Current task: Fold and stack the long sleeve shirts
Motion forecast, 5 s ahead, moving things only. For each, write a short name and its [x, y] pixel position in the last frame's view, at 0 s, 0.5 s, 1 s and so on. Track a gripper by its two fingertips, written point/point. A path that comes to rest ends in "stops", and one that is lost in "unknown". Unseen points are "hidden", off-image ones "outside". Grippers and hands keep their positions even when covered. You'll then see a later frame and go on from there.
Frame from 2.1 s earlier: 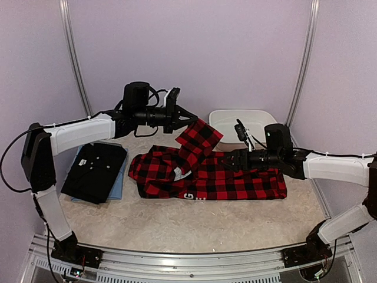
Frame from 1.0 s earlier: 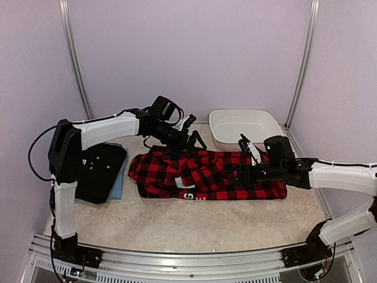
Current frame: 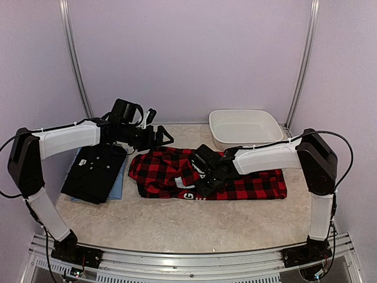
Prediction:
robot's left gripper: [157, 145]/[173, 140] [157, 146]/[173, 141] [147, 148]/[163, 143] [138, 146]/[153, 138] [136, 151]/[152, 145] [139, 150]/[155, 145] [143, 153]/[161, 150] [143, 154]/[161, 151] [143, 154]/[161, 151] [143, 155]/[162, 153] [144, 155]/[163, 155]
robot's right gripper: [199, 192]/[211, 184] [205, 189]/[208, 188] [208, 183]/[208, 183] [195, 162]/[196, 162] [208, 124]/[208, 124] [237, 155]/[237, 155] [250, 160]/[251, 160] [250, 154]/[250, 154] [260, 158]/[260, 158] [263, 179]/[263, 180] [266, 185]/[267, 185]

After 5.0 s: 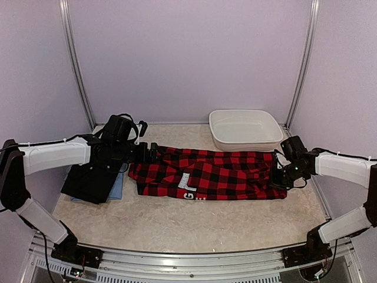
robot's left gripper: [144, 156]/[163, 155] [144, 157]/[164, 157] [144, 158]/[164, 157] [145, 158]/[164, 158] [160, 180]/[179, 183] [158, 190]/[178, 195] [157, 172]/[178, 175] [163, 173]/[182, 172] [164, 160]/[182, 158] [158, 146]/[175, 144] [159, 137]/[176, 136]
robot's right gripper: [267, 185]/[267, 185] [266, 184]/[268, 185] [274, 182]/[279, 182] [262, 180]/[266, 181] [264, 187]/[267, 188] [264, 184]/[267, 184] [260, 167]/[269, 167] [259, 180]/[266, 180] [253, 191]/[260, 191] [220, 216]/[228, 214] [219, 197]/[230, 192]

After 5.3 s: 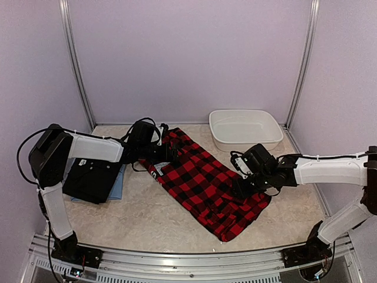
red and black plaid shirt: [204, 182] [202, 183] [195, 184] [186, 184] [184, 182] stops
robot's left gripper: [166, 155]/[183, 154] [173, 162]/[190, 162] [175, 159]/[192, 163] [176, 154]/[192, 158] [160, 132]/[178, 134] [159, 168]/[177, 181] [168, 213]/[178, 237] [182, 218]/[188, 241] [167, 219]/[169, 244] [154, 217]/[156, 241] [155, 217]/[156, 240]
robot's right gripper: [231, 192]/[241, 188] [234, 208]/[242, 203] [214, 224]/[222, 218] [188, 227]/[195, 218] [199, 222]/[211, 206] [214, 232]/[224, 216] [216, 231]/[227, 216] [218, 227]/[229, 214] [218, 234]/[229, 222] [216, 231]/[225, 219] [211, 236]/[218, 219]

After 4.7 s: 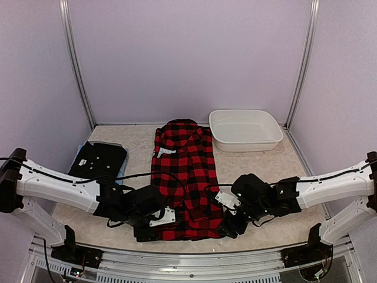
red and black plaid shirt: [184, 182] [184, 182] [184, 182] [184, 181] [184, 178] [185, 175] [185, 171] [185, 169] [185, 171] stops
robot's left gripper: [156, 215]/[158, 237] [155, 220]/[156, 242] [157, 225]/[157, 241] [159, 237]/[158, 240] [157, 238]/[157, 239] [165, 197]/[165, 197] [165, 168]/[165, 168] [163, 171]/[165, 173] [156, 157]/[162, 161] [170, 178]/[176, 183] [170, 189]/[175, 194]
robot's right gripper: [215, 233]/[224, 218] [212, 240]/[220, 223] [214, 239]/[219, 228] [216, 237]/[216, 237] [216, 244]/[216, 244] [214, 196]/[215, 196] [210, 174]/[210, 174] [207, 172]/[212, 170] [210, 164]/[218, 160] [211, 179]/[219, 175] [199, 190]/[206, 186]

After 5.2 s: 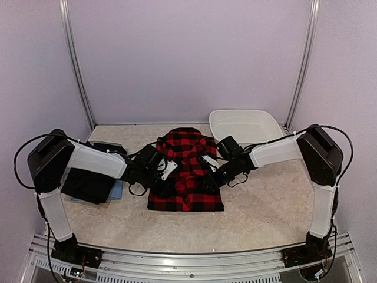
robot's left gripper: [169, 188]/[175, 194] [159, 171]/[172, 181] [153, 172]/[165, 175] [156, 180]/[163, 180] [159, 181]/[161, 181] [159, 171]/[159, 171] [157, 163]/[157, 163] [160, 175]/[162, 175] [158, 173]/[162, 174] [146, 161]/[163, 163] [152, 162]/[171, 166]
robot's right gripper: [199, 190]/[205, 187] [202, 186]/[212, 180] [209, 174]/[220, 170] [210, 179]/[217, 176] [212, 179]/[212, 179] [213, 167]/[213, 167] [215, 161]/[215, 161] [212, 170]/[220, 167] [203, 168]/[211, 163] [199, 195]/[206, 191] [196, 193]/[202, 189]

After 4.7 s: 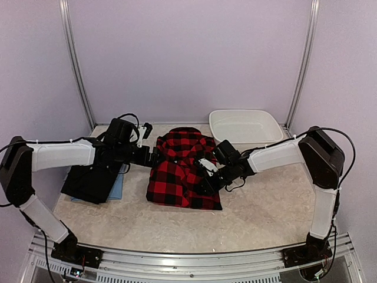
red and black plaid shirt: [184, 170] [184, 170] [183, 170] [184, 170] [182, 172] [177, 175] [172, 178] [171, 178] [172, 179] [180, 189] [181, 191]
robot's left gripper: [147, 156]/[165, 158] [152, 169]/[171, 174] [160, 193]/[178, 200] [158, 193]/[178, 200] [146, 178]/[169, 181] [141, 183]/[162, 179] [129, 201]/[144, 189] [131, 215]/[145, 201] [133, 217]/[146, 203] [132, 216]/[144, 201] [137, 213]/[145, 201]
robot's right gripper: [197, 194]/[203, 189] [196, 193]/[202, 189] [197, 193]/[203, 188] [200, 192]/[209, 185] [199, 198]/[208, 187] [189, 215]/[196, 204] [163, 216]/[170, 206] [180, 157]/[190, 152] [189, 167]/[198, 164] [206, 185]/[217, 184] [203, 189]/[214, 189]

